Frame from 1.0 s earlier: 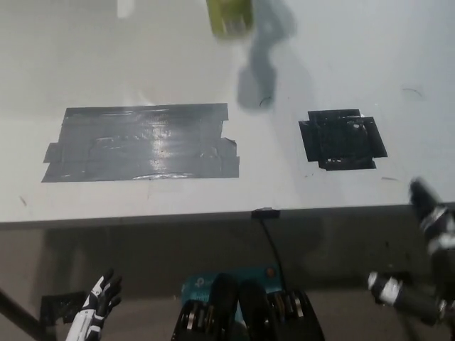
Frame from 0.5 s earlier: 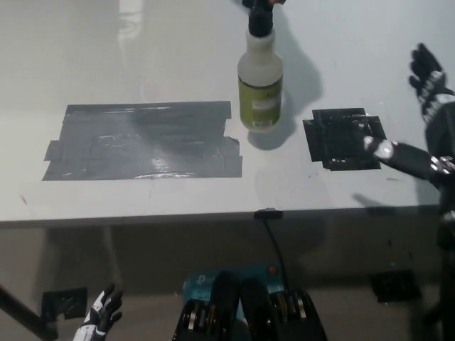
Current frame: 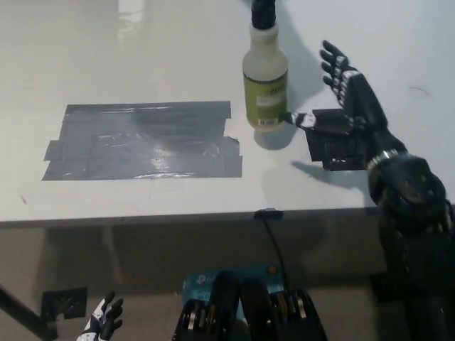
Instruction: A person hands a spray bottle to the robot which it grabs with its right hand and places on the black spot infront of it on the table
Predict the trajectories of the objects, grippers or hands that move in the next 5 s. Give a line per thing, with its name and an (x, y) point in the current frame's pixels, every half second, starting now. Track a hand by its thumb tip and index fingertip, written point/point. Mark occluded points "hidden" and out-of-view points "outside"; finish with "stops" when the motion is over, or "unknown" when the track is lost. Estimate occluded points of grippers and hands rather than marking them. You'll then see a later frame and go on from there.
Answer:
spray bottle with green label: (265, 62) (266, 56) (247, 53) (255, 49) (283, 44) (351, 44) (374, 69) (363, 75) (368, 69) (370, 77) (363, 80)
left robot hand: (110, 307)/(113, 291) (111, 303)/(114, 288) (111, 301)/(114, 285) (111, 295)/(114, 279) (111, 290)/(114, 275) (110, 289)/(112, 273) (109, 288)/(112, 273) (110, 286)/(113, 271) (112, 286)/(114, 270) stops
right robot hand: (279, 117)/(323, 40) (233, 93)/(276, 26) (214, 88)/(256, 26) (224, 79)/(264, 38) (251, 66)/(291, 39) (317, 60)/(360, 43) (341, 85)/(382, 74) (330, 89)/(370, 82) (333, 79)/(375, 77) (336, 85)/(380, 80) (331, 87)/(376, 80)

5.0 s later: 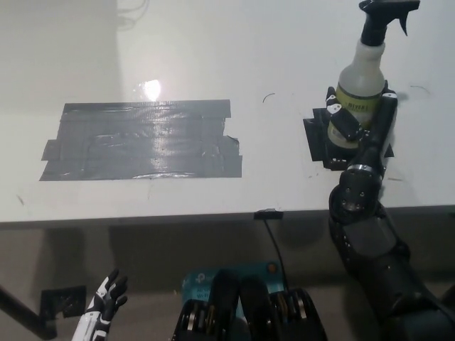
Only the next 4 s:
spray bottle with green label: (363, 80) (357, 90) (359, 91) (350, 96) (340, 101) (341, 101) (341, 102) (333, 100) (338, 102)
left robot hand: (114, 286)/(117, 269) (114, 286)/(117, 269) (115, 286)/(118, 270) (115, 286)/(118, 270) (115, 285)/(117, 269) (114, 281)/(117, 265) (111, 275)/(114, 259) (90, 239)/(92, 223) (91, 253)/(93, 237)
right robot hand: (331, 87)/(376, 80) (326, 101)/(371, 92) (327, 100)/(372, 90) (309, 124)/(361, 99) (299, 160)/(357, 107) (329, 166)/(389, 101) (365, 203)/(432, 122) (327, 282)/(378, 202) (317, 297)/(363, 225)

